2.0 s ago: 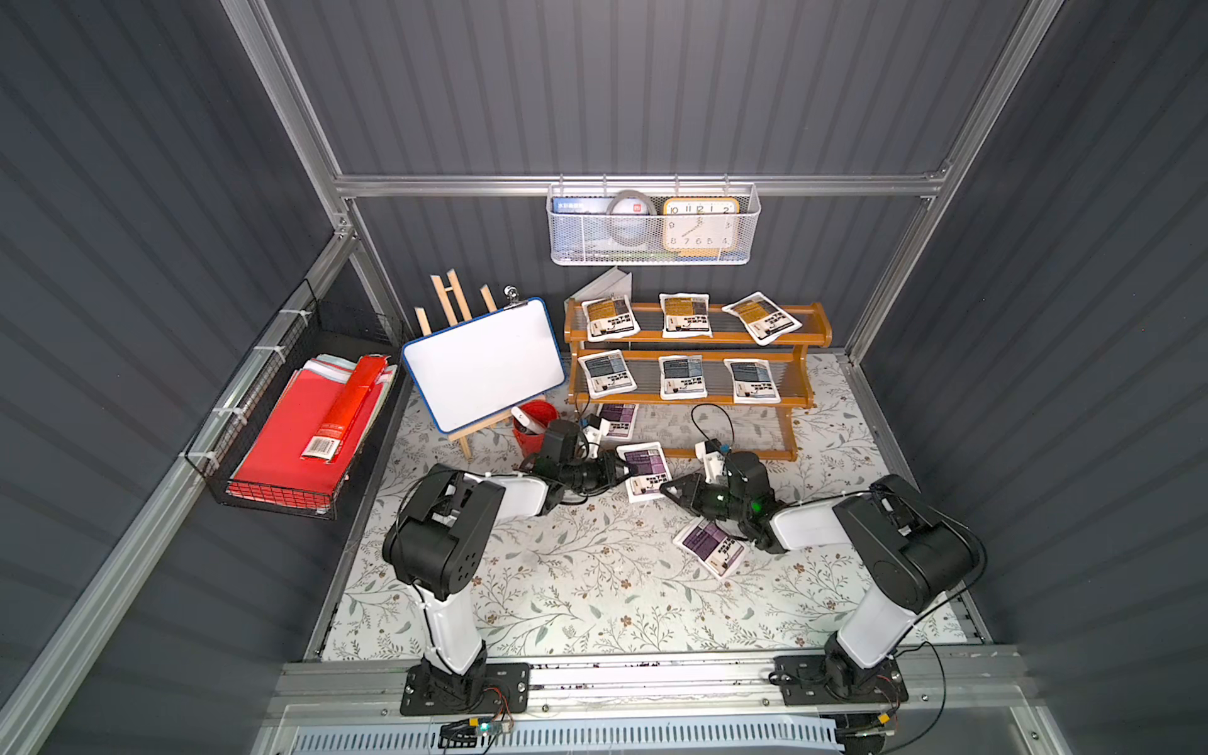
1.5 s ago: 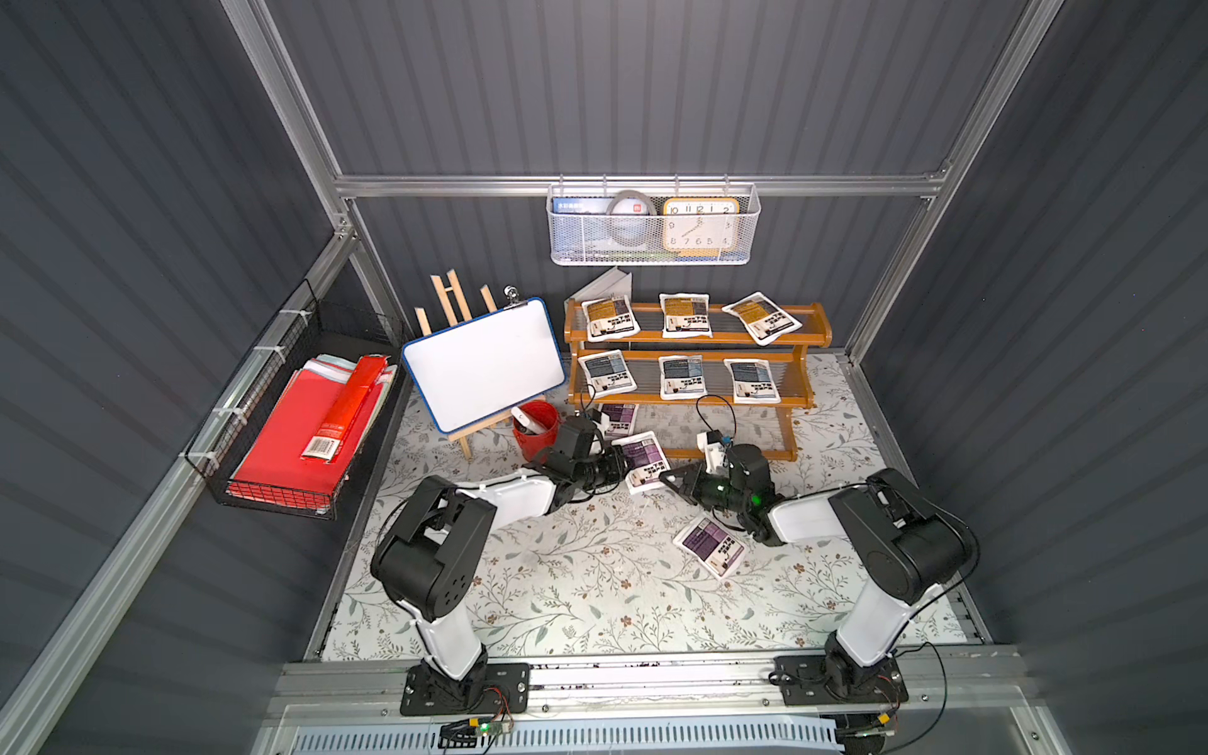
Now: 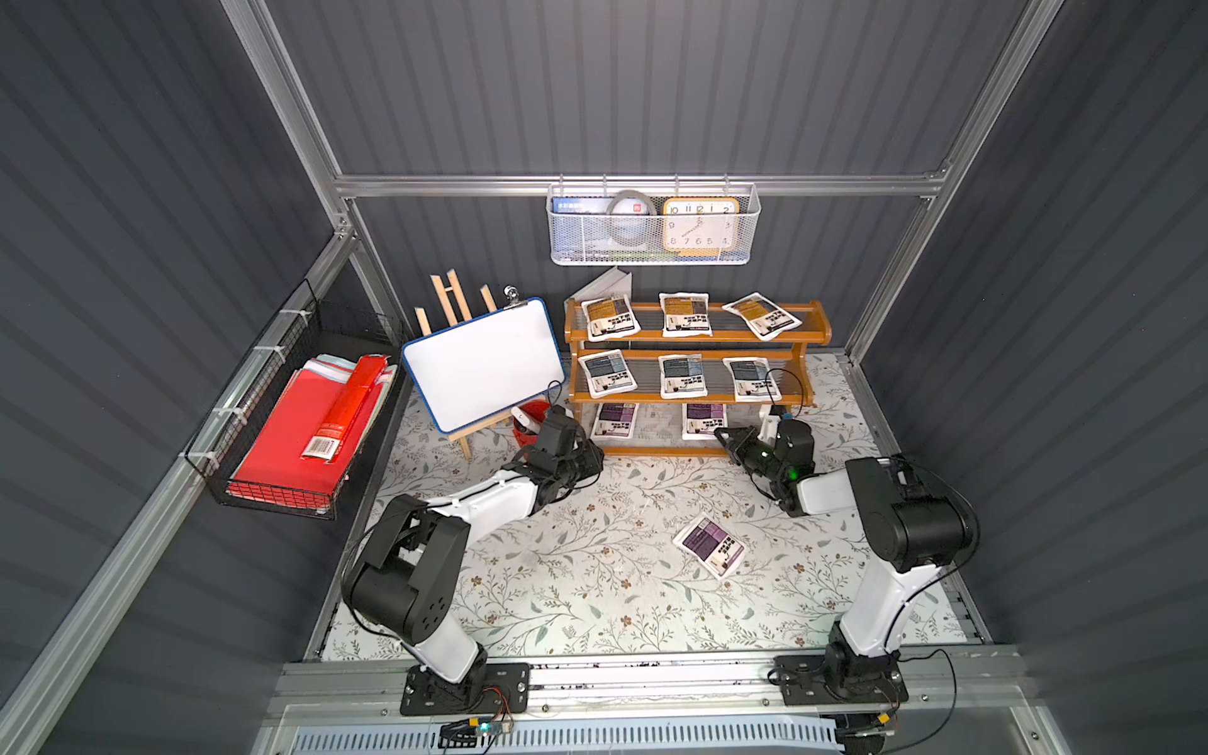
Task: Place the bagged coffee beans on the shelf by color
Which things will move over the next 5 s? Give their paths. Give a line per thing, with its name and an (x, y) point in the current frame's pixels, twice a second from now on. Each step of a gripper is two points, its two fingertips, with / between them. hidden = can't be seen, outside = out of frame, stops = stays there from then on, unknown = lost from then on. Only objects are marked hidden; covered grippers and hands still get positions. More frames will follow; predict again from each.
purple coffee bag: (710, 545) (710, 545) (710, 545) (710, 545) (710, 545) (703, 537) (691, 522) (683, 504) stops
robot's left gripper: (589, 458)/(601, 453) (589, 458)/(601, 452) (588, 459)/(601, 453) (587, 459)/(601, 453) (586, 465)/(602, 459) (632, 468)/(650, 467) (641, 486)/(660, 487) (652, 491)/(670, 491) (659, 491)/(668, 491) (660, 496)/(662, 496) (654, 495)/(656, 494)
robot's right gripper: (715, 431)/(716, 432) (705, 431)/(706, 432) (692, 434)/(697, 442) (689, 430)/(702, 449) (680, 476)/(700, 482) (720, 542)/(721, 542) (699, 538)/(700, 538) (685, 513)/(686, 513) (682, 509)/(683, 510) (680, 505)/(687, 506) (706, 512)/(719, 518)

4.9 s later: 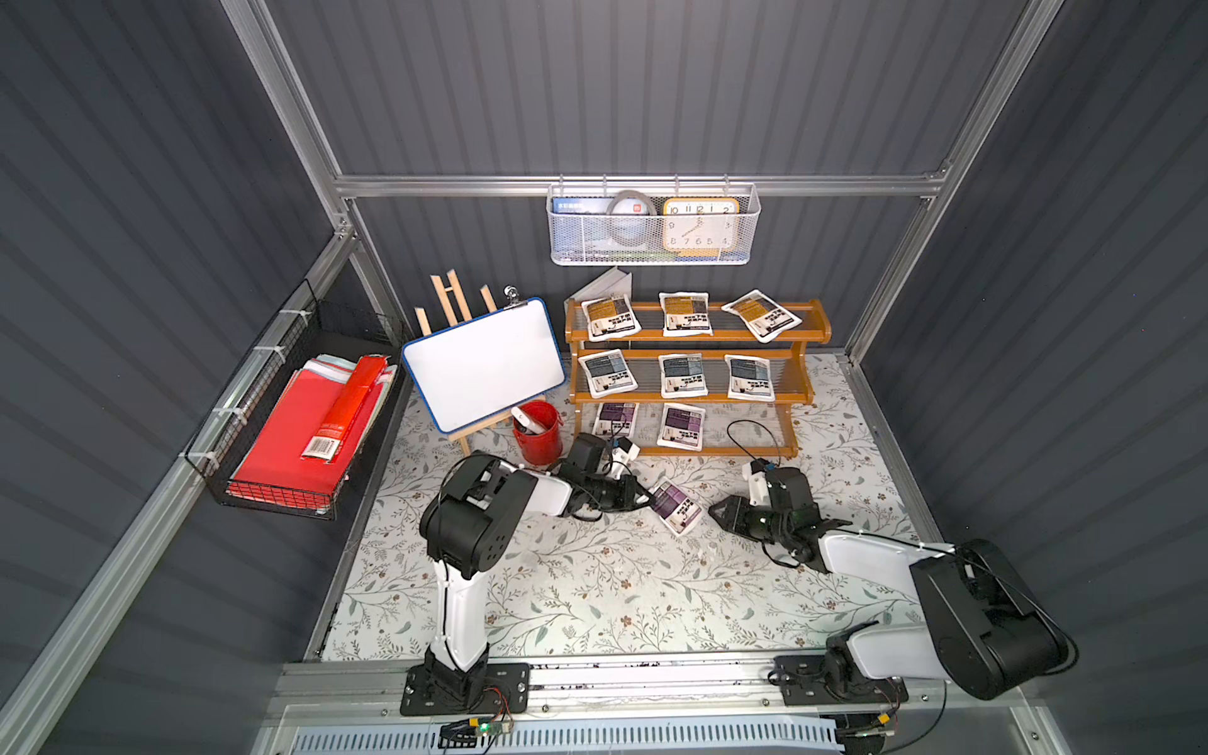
purple coffee bag: (676, 508) (678, 491) (678, 486) (696, 464) (730, 437) (744, 428) stops
robot's left gripper: (653, 500)/(654, 500) (657, 487)/(659, 486) (657, 485)/(658, 485) (643, 473)/(653, 471) (617, 472)/(629, 469) (598, 470)/(612, 467) (589, 467)/(603, 464) (575, 457)/(590, 453) (557, 454)/(573, 450) (493, 452)/(520, 444) (436, 458)/(478, 438)
robot's right gripper: (709, 511)/(722, 516) (693, 512)/(704, 517) (691, 501)/(692, 501) (708, 482)/(709, 482) (752, 449)/(752, 450) (754, 438)/(754, 439) (751, 423)/(759, 441) (795, 450)/(815, 472) (832, 451)/(860, 471) (789, 441)/(834, 451) (791, 447)/(836, 456)

